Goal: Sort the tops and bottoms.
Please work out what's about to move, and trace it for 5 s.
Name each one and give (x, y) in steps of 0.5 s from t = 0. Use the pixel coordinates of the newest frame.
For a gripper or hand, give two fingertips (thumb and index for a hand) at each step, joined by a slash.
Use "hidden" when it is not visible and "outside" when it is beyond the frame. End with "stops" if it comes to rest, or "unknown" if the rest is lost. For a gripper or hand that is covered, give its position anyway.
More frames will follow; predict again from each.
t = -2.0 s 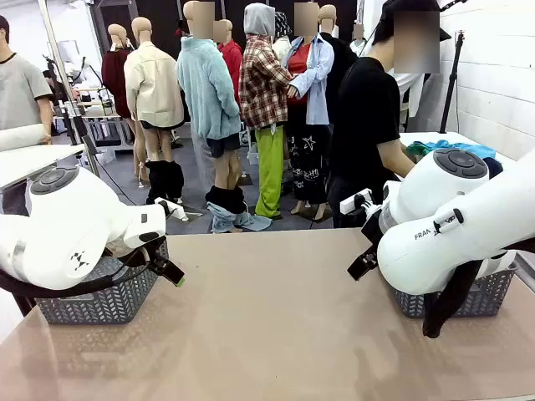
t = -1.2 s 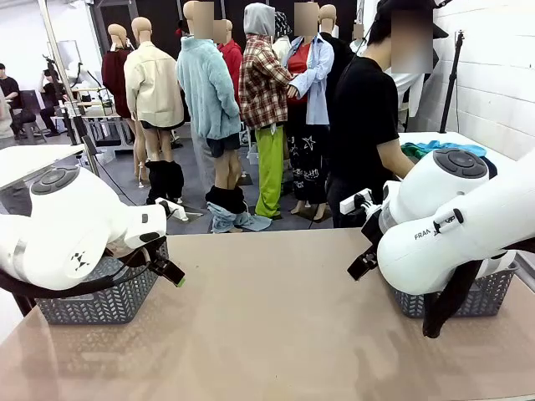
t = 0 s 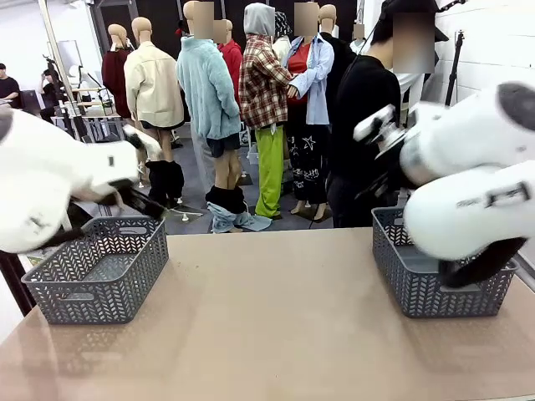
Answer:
white plastic basket: hidden (438, 169) (438, 169) (438, 169) (437, 169) (430, 168) (422, 167) (401, 166) (360, 170) (309, 179) (283, 191)
navy garment: hidden (473, 171) (473, 171) (473, 171) (470, 171) (457, 172) (443, 172) (413, 170) (360, 175) (288, 184) (241, 196)
green shorts: hidden (426, 156) (426, 156) (426, 156) (425, 156) (416, 154) (408, 152) (387, 150) (344, 154) (299, 161) (281, 169)
turquoise garment: hidden (451, 150) (451, 150) (451, 150) (449, 151) (442, 151) (436, 152) (420, 151) (381, 156) (323, 170) (287, 187)
hand on the left: outside (451, 172)/(460, 177) (451, 172)/(460, 177) (451, 172)/(460, 177) (448, 172)/(457, 177) (433, 169)/(441, 174) (417, 166)/(426, 171) (385, 161)/(393, 167) (331, 162)/(338, 171) (269, 163)/(272, 175) (239, 161)/(235, 176)
hand on the right: outside outside outside outside outside outside (390, 145)/(399, 148) outside outside outside (328, 175)/(326, 185)
robot's left gripper: (159, 211)/(131, 193) (36, 186)/outside outside (6, 231)/outside stops
robot's right gripper: (395, 172)/(365, 194) outside/(495, 144) outside/(529, 191) outside/(526, 203) stops

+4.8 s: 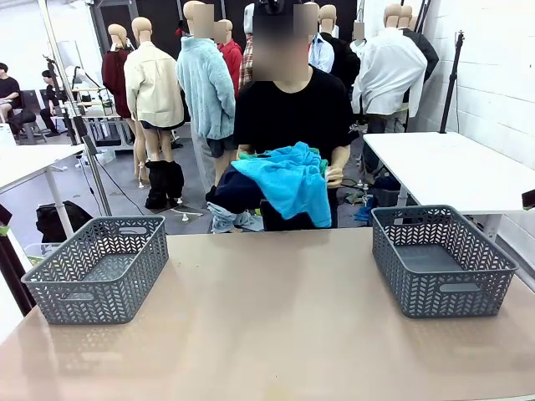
white plastic basket: (284, 185) (281, 200) (274, 215) (274, 224) (273, 258) (273, 214) (274, 169) (270, 174) (275, 179) (282, 180) (316, 172)
navy garment: (242, 189) (240, 207) (234, 231) (226, 248) (219, 263) (219, 258) stops
green shorts: (280, 164) (282, 176) (269, 189) (261, 213) (264, 294) (268, 289) stops
turquoise garment: (288, 180) (286, 197) (278, 221) (273, 249) (284, 261) (288, 259) stops
hand on the left: (240, 156)/(237, 171) (237, 167)/(232, 184) (223, 185)/(220, 204) (217, 212)/(211, 234) (215, 253)/(206, 261) (214, 216)/(213, 233) (215, 167)/(218, 192) (217, 169)/(220, 194) (225, 175)/(227, 196) (234, 179)/(236, 196) (279, 172)/(280, 186)
hand on the right: (326, 168)/(324, 177) (332, 185)/(329, 197) (325, 198)/(328, 220) (329, 224)/(325, 244) (332, 252)/(337, 266) (335, 209)/(338, 229) (337, 155)/(334, 180) (323, 153)/(325, 175) (322, 155)/(326, 175) (324, 155)/(331, 174) (349, 151)/(356, 168)

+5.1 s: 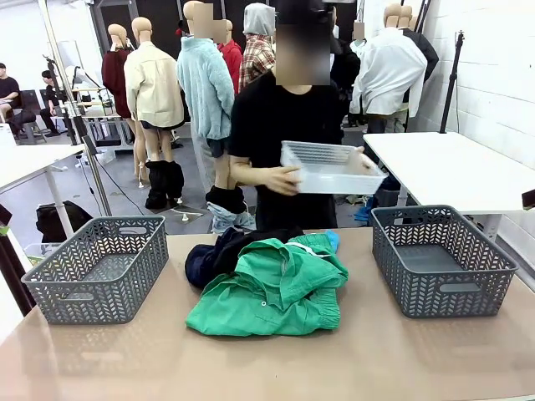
white plastic basket: (331, 168) (376, 153) (408, 150) (432, 155) (438, 159) stops
hand on the left: (298, 168)/(299, 180) (382, 149)/(388, 159) (420, 148)/(432, 151) (452, 150)/(459, 159) (452, 155)/(463, 164) (430, 169)/(436, 177) (339, 200)/(338, 207) (277, 214)/(274, 222) (251, 224)/(246, 230) (241, 229)/(237, 236) (229, 230)/(226, 236)
hand on the right: (361, 149)/(368, 165) (382, 134)/(401, 145) (385, 135)/(403, 142) (416, 133)/(425, 141) (429, 135)/(438, 146) (436, 133)/(440, 138) (423, 145)/(422, 152) (371, 178)/(377, 184) (343, 211)/(348, 218) (333, 229)/(337, 236) (328, 228)/(332, 236)

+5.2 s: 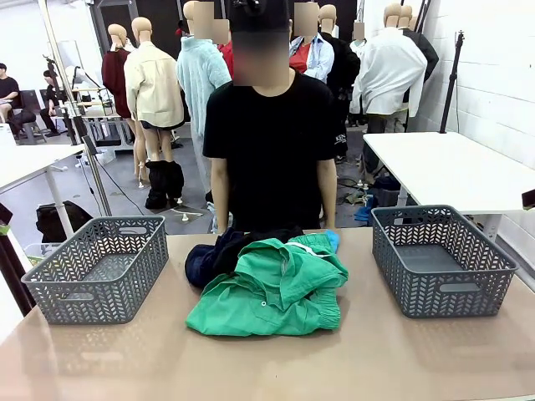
navy garment: (219, 257) (219, 257) (219, 257) (219, 257) (219, 257) (219, 257) (219, 257) (219, 258) (218, 259) (218, 257) (219, 246)
hand on the left: (225, 230)/(222, 236) (218, 237)/(214, 245) (218, 237)/(214, 245) (221, 236)/(217, 244) (222, 236)/(218, 243) (223, 235)/(219, 242) (223, 235)/(219, 242) (224, 235)/(219, 242) (224, 235)/(220, 242) (224, 235)/(220, 242) outside
hand on the right: (326, 228)/(329, 236) (314, 231)/(318, 239) stops
robot's left gripper: (4, 230)/outside (74, 187)/(40, 176) (175, 214)/(153, 196) (182, 216)/(161, 198) (193, 247)/(180, 229) (194, 263)/(193, 247) (200, 276)/(201, 259) (201, 281)/(202, 267) (200, 279)/(200, 273) (202, 276)/(202, 276) (202, 227)/(202, 227)

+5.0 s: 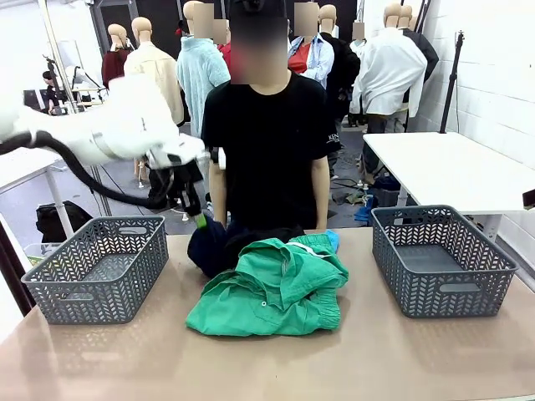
navy garment: (219, 246) (242, 199) (266, 151) (284, 117) (280, 131) (277, 125) (287, 143) (269, 138) (277, 133) (276, 136) (287, 137)
hand on the left: outside outside outside (224, 235)/(220, 242) (224, 235)/(220, 242) (226, 235)/(221, 242) (225, 234)/(220, 242) (222, 235)/(218, 243) (217, 237)/(213, 244) (213, 237)/(209, 245) (217, 237)/(213, 244)
hand on the right: (318, 231)/(321, 238) (317, 231)/(321, 238) (317, 231)/(320, 238) (317, 231)/(320, 238) outside (304, 231)/(311, 238) outside (392, 160)/(405, 172) (394, 169)/(410, 188) (386, 171)/(402, 187) (385, 170)/(400, 187)
robot's left gripper: (202, 227)/(202, 227) (209, 131)/(209, 130) (229, 9)/(229, 9) outside outside stops

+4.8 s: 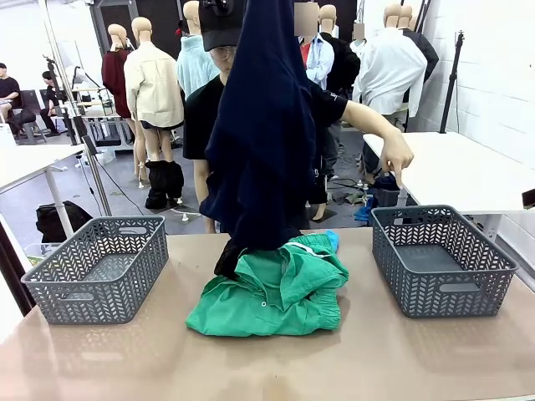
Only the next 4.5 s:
navy garment: (261, 134) (327, 142) (393, 150) (428, 161) (416, 176) (410, 191) (410, 192) (410, 196) (412, 220) (407, 249)
hand on the left: (214, 237)/(210, 245) (222, 235)/(218, 243) (229, 233)/(226, 241) (234, 232)/(231, 239) (236, 231)/(232, 238) (236, 231)/(232, 238) (236, 231)/(233, 238) (236, 231)/(233, 238) (236, 231)/(232, 238) outside
hand on the right: (385, 170)/(400, 187) outside outside outside outside outside outside outside (399, 172)/(411, 189) (398, 174)/(409, 195)
robot's left gripper: outside outside outside outside (438, 28)/(438, 27) (434, 65)/(434, 65) (436, 52)/(436, 52) (437, 54)/(436, 54) (462, 104)/(461, 104) (461, 194)/(460, 194)

